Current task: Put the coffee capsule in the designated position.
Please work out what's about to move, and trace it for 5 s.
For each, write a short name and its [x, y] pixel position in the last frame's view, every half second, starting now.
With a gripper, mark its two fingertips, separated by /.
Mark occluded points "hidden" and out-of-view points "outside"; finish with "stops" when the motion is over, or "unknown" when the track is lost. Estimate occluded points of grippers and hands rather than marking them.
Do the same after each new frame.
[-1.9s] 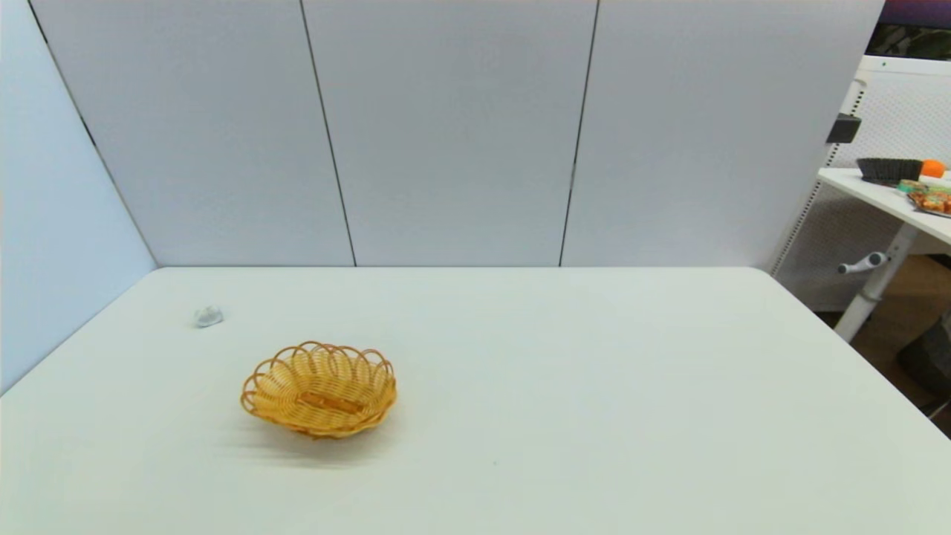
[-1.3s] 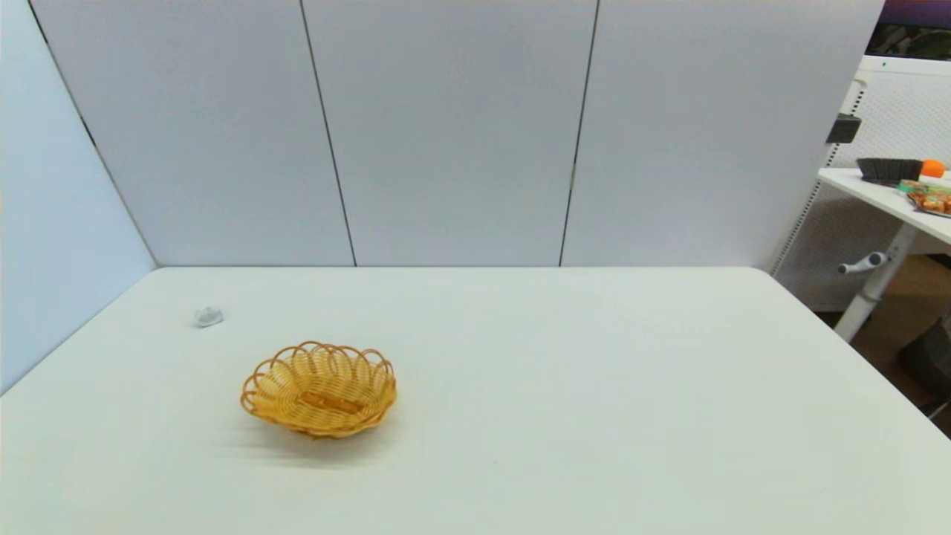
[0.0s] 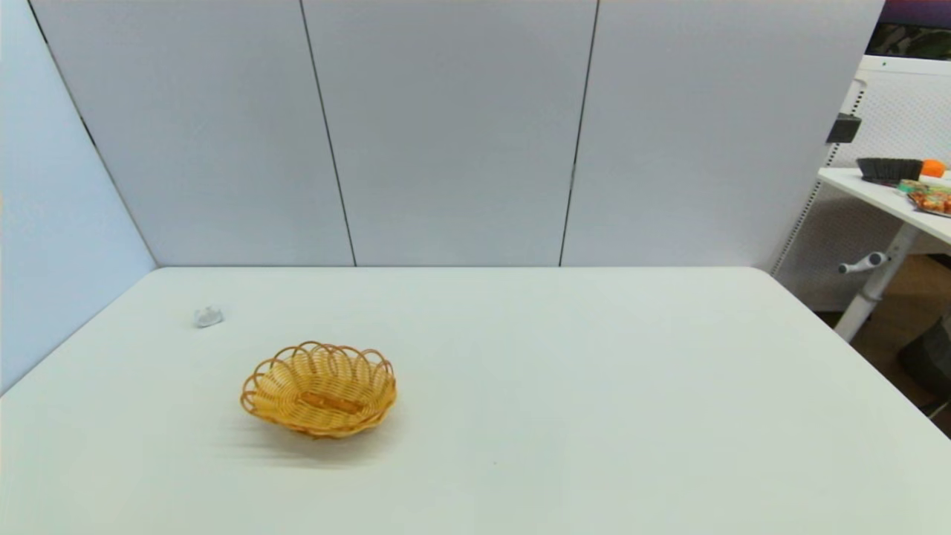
robot's left gripper: outside outside/[90, 84] [48, 186]/[141, 195] [98, 240]/[161, 269] [140, 269]/[178, 306] [174, 285]/[202, 320] [183, 287]/[216, 315] [186, 292]/[221, 317] [191, 270]/[224, 293] [173, 258]/[201, 287] [177, 283]/[198, 315]

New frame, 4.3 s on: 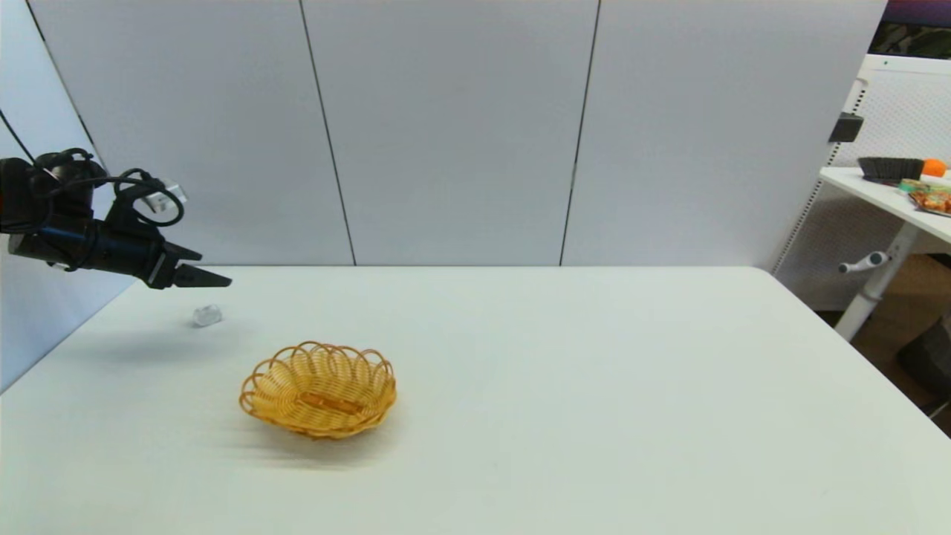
small silver coffee capsule: [208, 317] [208, 317] [208, 316] [208, 315] [208, 315] [208, 315] [208, 312] [209, 311] [228, 263] [301, 246] [340, 283]
robot's left gripper: [196, 260]/[226, 284] [169, 266]/[193, 300] [183, 292]/[203, 324] [195, 294]/[214, 325] [198, 298]/[217, 328] [200, 299]/[218, 330] [206, 306]/[216, 321] [212, 312]/[216, 318] [217, 274]/[221, 282] [308, 236]/[311, 245] [343, 282]/[345, 293]

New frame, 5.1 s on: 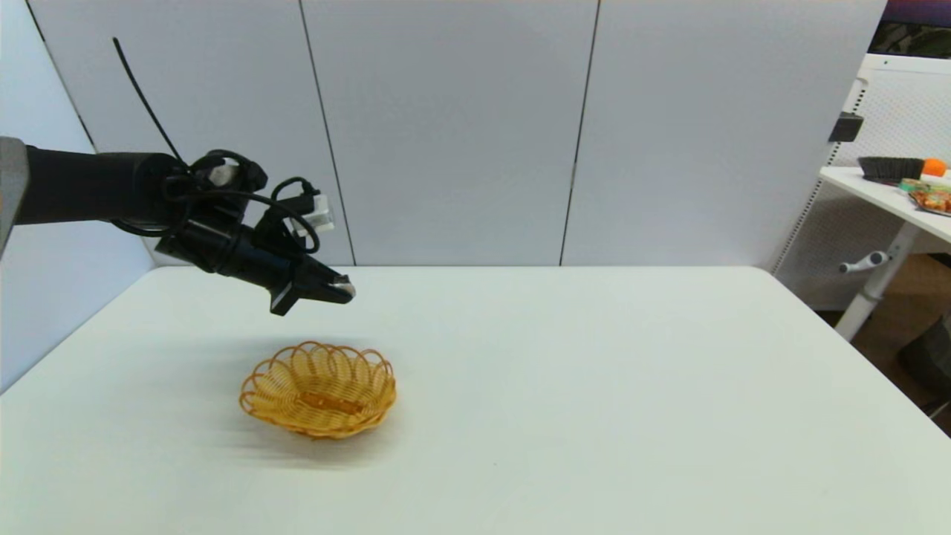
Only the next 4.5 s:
small silver coffee capsule: [343, 290] [346, 309] [349, 325] [351, 333] stops
robot's left gripper: [344, 288]/[346, 298] [353, 314]/[353, 324] [356, 308]/[357, 331] [347, 253]/[353, 294] [259, 118]/[293, 175] [3, 98]/[106, 157] outside outside outside outside

